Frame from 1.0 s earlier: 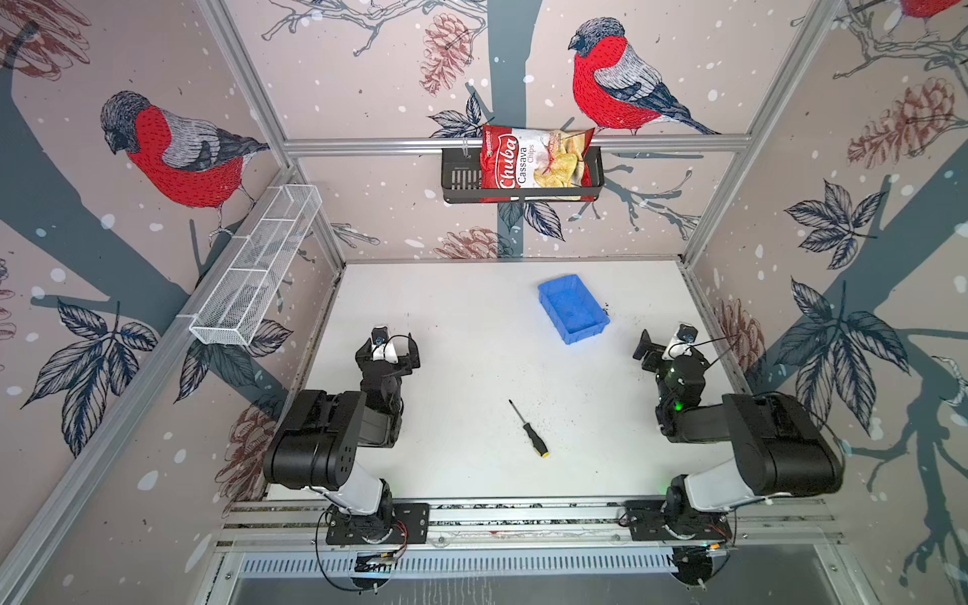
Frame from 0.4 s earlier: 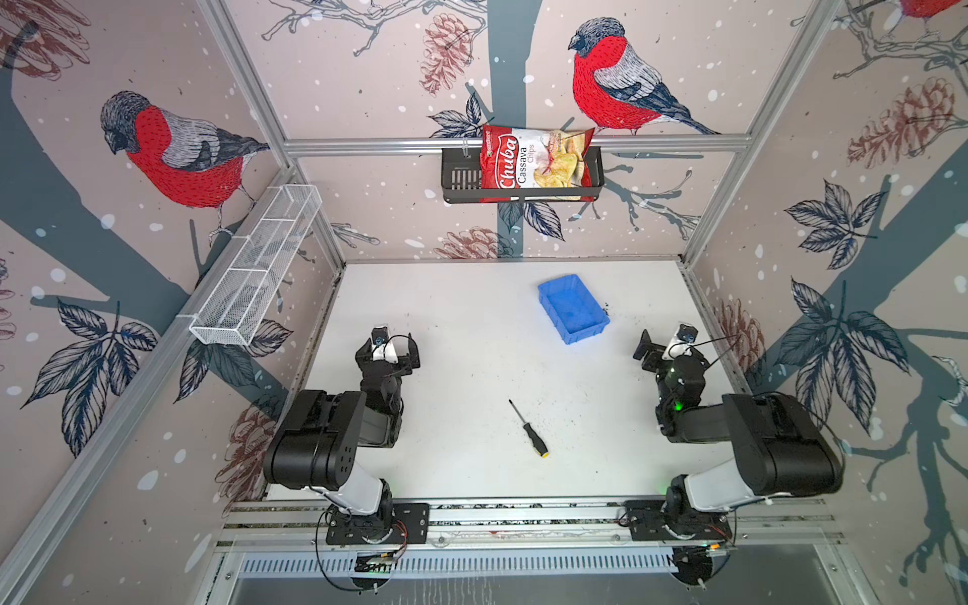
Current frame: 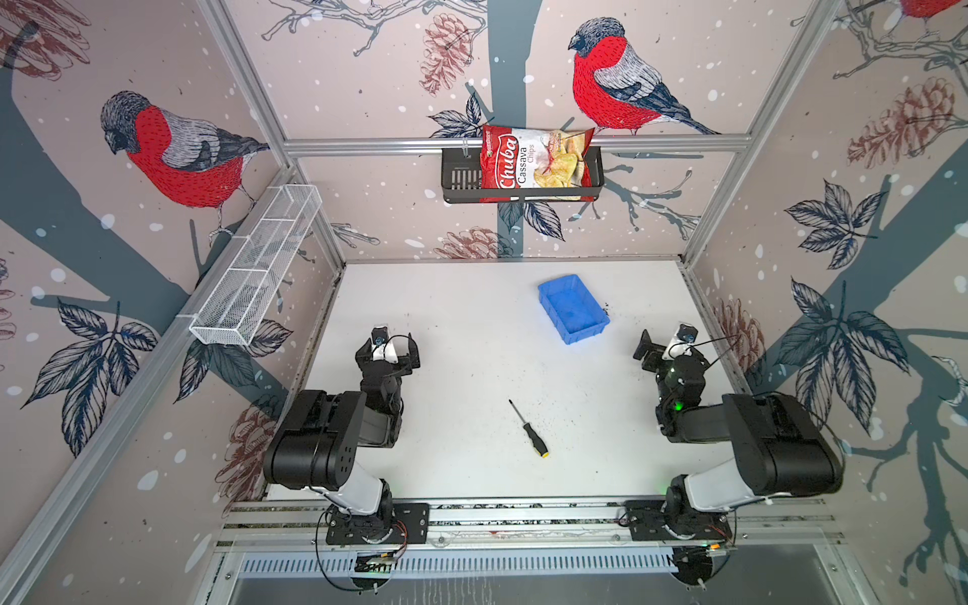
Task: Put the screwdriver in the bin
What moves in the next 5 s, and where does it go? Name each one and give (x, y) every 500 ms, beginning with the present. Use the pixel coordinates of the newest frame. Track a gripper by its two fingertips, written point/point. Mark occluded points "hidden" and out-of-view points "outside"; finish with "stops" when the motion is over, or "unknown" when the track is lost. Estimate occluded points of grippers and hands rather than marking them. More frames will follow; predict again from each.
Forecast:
black screwdriver with yellow end: (529, 430) (529, 430) (529, 430) (529, 430) (529, 430) (529, 430) (529, 428) (538, 420) (544, 413) (550, 396) (560, 357)
left gripper: (368, 339)/(411, 336) (376, 323)/(418, 322) (406, 309)/(447, 316) (429, 310)/(461, 334) (445, 337)/(467, 370) (443, 340)/(466, 378) (443, 342)/(466, 380) (443, 343)/(467, 380) (443, 343)/(467, 380) (446, 343)/(469, 380) (469, 336)/(494, 373)
right gripper: (644, 330)/(679, 337) (641, 327)/(678, 333) (588, 324)/(627, 327) (528, 366)/(561, 358) (524, 424)/(550, 415) (523, 445)/(546, 433) (531, 442)/(540, 434) (538, 436)/(549, 430) (544, 431)/(555, 425) (550, 414)/(561, 408) (561, 375)/(571, 369)

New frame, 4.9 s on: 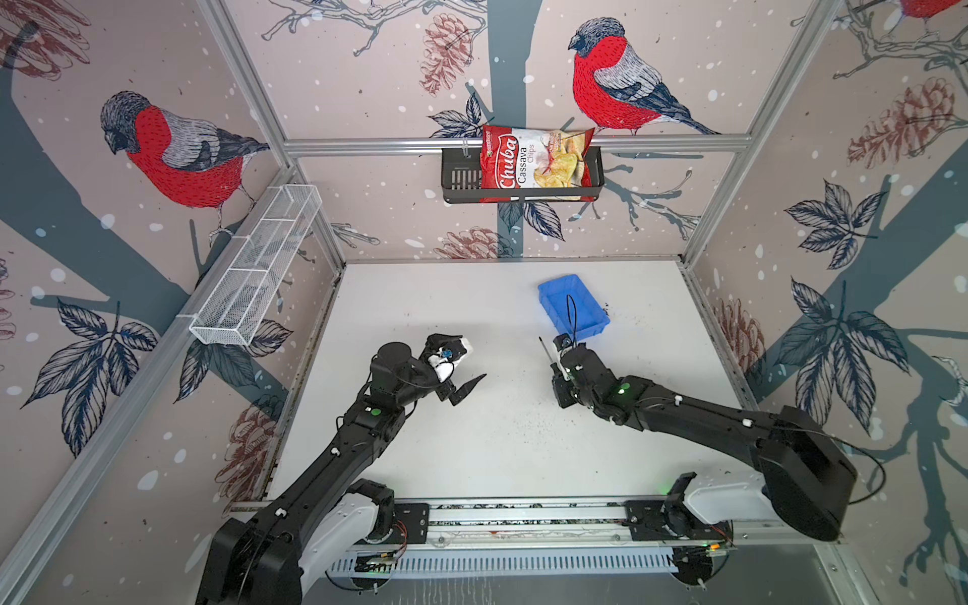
black screwdriver with yellow end: (555, 366) (578, 321) (580, 292) (578, 298) (579, 305) stops
left gripper: (463, 336)/(487, 374) (497, 336)/(522, 370) (516, 335)/(541, 369) (518, 338)/(542, 373) (517, 339)/(541, 375) (517, 339)/(541, 375) (512, 337)/(537, 373) (488, 331)/(517, 362) (437, 330)/(474, 349) (386, 342)/(428, 346) (365, 344)/(407, 340)
right gripper: (557, 384)/(567, 378) (578, 336)/(589, 331) (580, 307)/(590, 302) (577, 311)/(587, 305) (577, 316)/(588, 309) (576, 318)/(590, 309) (576, 316)/(597, 305) (580, 302)/(608, 296) (608, 298)/(642, 298) (632, 319)/(669, 323) (641, 332)/(677, 339)

